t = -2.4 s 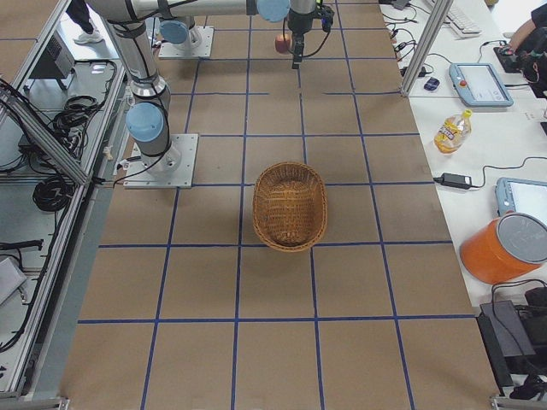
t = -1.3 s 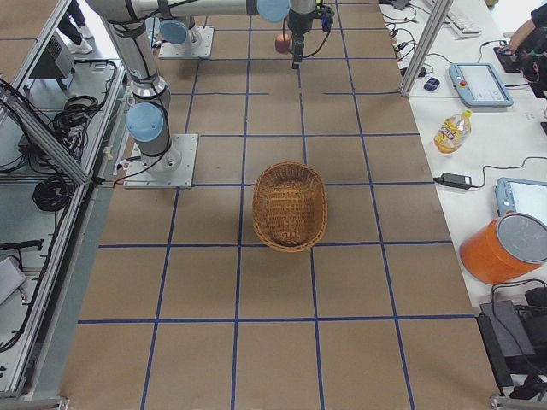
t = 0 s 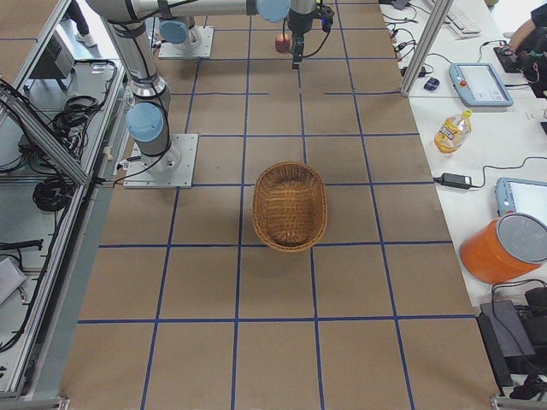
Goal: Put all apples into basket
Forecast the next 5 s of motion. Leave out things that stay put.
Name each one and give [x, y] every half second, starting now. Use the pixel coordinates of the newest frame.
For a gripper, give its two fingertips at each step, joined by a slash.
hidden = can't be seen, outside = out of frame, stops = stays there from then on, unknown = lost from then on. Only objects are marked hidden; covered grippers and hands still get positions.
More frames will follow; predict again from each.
red-yellow apple: [283, 43] [283, 43] [283, 43] [283, 43] [283, 43] [283, 43] [283, 43] [283, 43] [290, 45] [297, 48] [301, 56]
robot's left gripper: outside outside outside outside [287, 16]/[287, 26] [287, 30]/[286, 40] [284, 36]/[283, 46] [285, 38]/[283, 47] [290, 32]/[289, 41] [296, 38]/[298, 46] [300, 59]/[303, 65]

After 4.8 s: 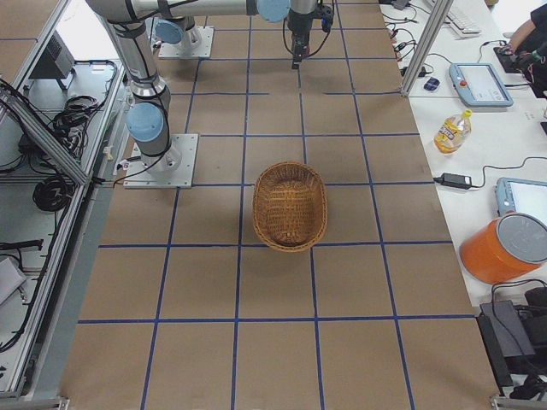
red-yellow apple: [301, 50] [300, 62] [300, 75] [299, 85] [299, 85] [299, 85] [299, 85] [305, 88] [310, 99] [306, 149] [302, 199]
dark red apple: hidden hidden hidden hidden hidden hidden [292, 16] [292, 16] [293, 16] [300, 15] [307, 15]
robot's left gripper: [300, 47]/[303, 54] [299, 72]/[303, 79] [300, 75]/[304, 85] [308, 48]/[312, 58] [308, 4]/[307, 17] outside/[303, 10] outside/[293, 9] [294, 7]/[294, 16] [295, 11]/[295, 20] [295, 12]/[294, 20] [304, 3]/[302, 11]
robot's right gripper: [295, 52]/[295, 69] [295, 52]/[295, 69] [295, 52]/[295, 69] [300, 55]/[301, 72] [310, 63]/[312, 78] [302, 71]/[304, 85] [300, 76]/[302, 91] [303, 78]/[304, 90] [314, 91]/[317, 105] [312, 139]/[317, 155] [304, 197]/[312, 215]

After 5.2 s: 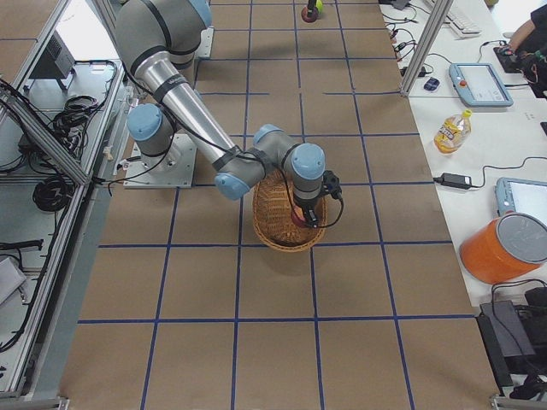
red-yellow apple: [301, 216] [301, 220] [300, 225] stops
dark red apple: [309, 15] [310, 40] [311, 66] [311, 87] [313, 88] [314, 89] [315, 89] [315, 89] [315, 89] [315, 90] [318, 103]
robot's left gripper: [313, 8]/[309, 16] [319, 44]/[319, 52] [313, 74]/[316, 83] [312, 76]/[315, 88] [310, 51]/[314, 63] [315, 7]/[319, 16] outside outside outside/[318, 6] [319, 3]/[317, 9] [318, 5]/[316, 10]
robot's right gripper: [301, 206]/[310, 225] [299, 211]/[308, 234] [304, 200]/[314, 225] [313, 175]/[322, 198] [316, 135]/[319, 155] [314, 99]/[314, 116] [311, 75]/[312, 90] [311, 70]/[313, 85] [316, 77]/[318, 91] [317, 82]/[319, 96] [322, 89]/[323, 102]

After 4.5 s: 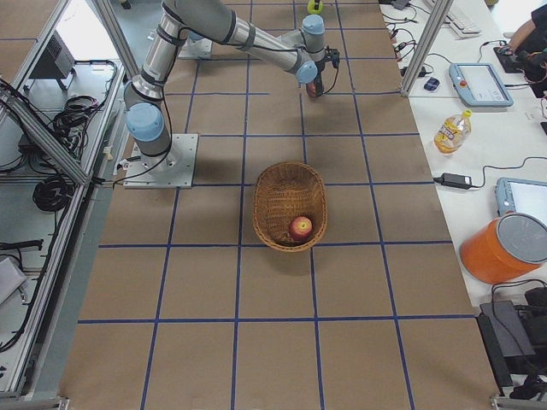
dark red apple: [315, 89] [318, 103] [317, 128] [309, 173] [304, 198] [306, 204] stops
green apple: [315, 6] [314, 5] [314, 6] [317, 17] [316, 51] [314, 75] hidden hidden hidden [310, 87] [310, 87]
robot's left gripper: [319, 3]/[317, 9] [318, 5]/[316, 10] [316, 4]/[316, 8] [319, 16]/[319, 22] [318, 49]/[320, 58] [316, 75]/[321, 84] [311, 83]/[314, 92] [311, 73]/[316, 85] [313, 30]/[316, 42] outside outside
robot's right gripper: [317, 81]/[319, 96] [321, 88]/[323, 101] [322, 123]/[321, 138] [313, 168]/[314, 187] [307, 189]/[309, 210] [304, 187]/[309, 209] [305, 157]/[312, 177] [307, 121]/[312, 139] [311, 100]/[314, 117] [315, 76]/[316, 92] [312, 73]/[312, 87]

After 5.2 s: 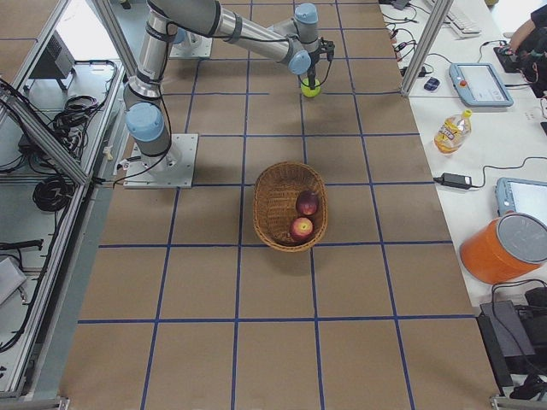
green apple: [310, 87] [310, 87] [314, 84] [311, 109] [307, 140] [303, 156] [299, 173] [297, 180] stops
robot's right gripper: [312, 75]/[313, 89] [312, 83]/[313, 97] [315, 83]/[316, 95] [315, 105]/[316, 117] [309, 139]/[313, 153] [301, 167]/[307, 183] [296, 163]/[303, 181] [294, 120]/[302, 139] [293, 69]/[297, 88] [291, 51]/[291, 69] [295, 46]/[296, 63]

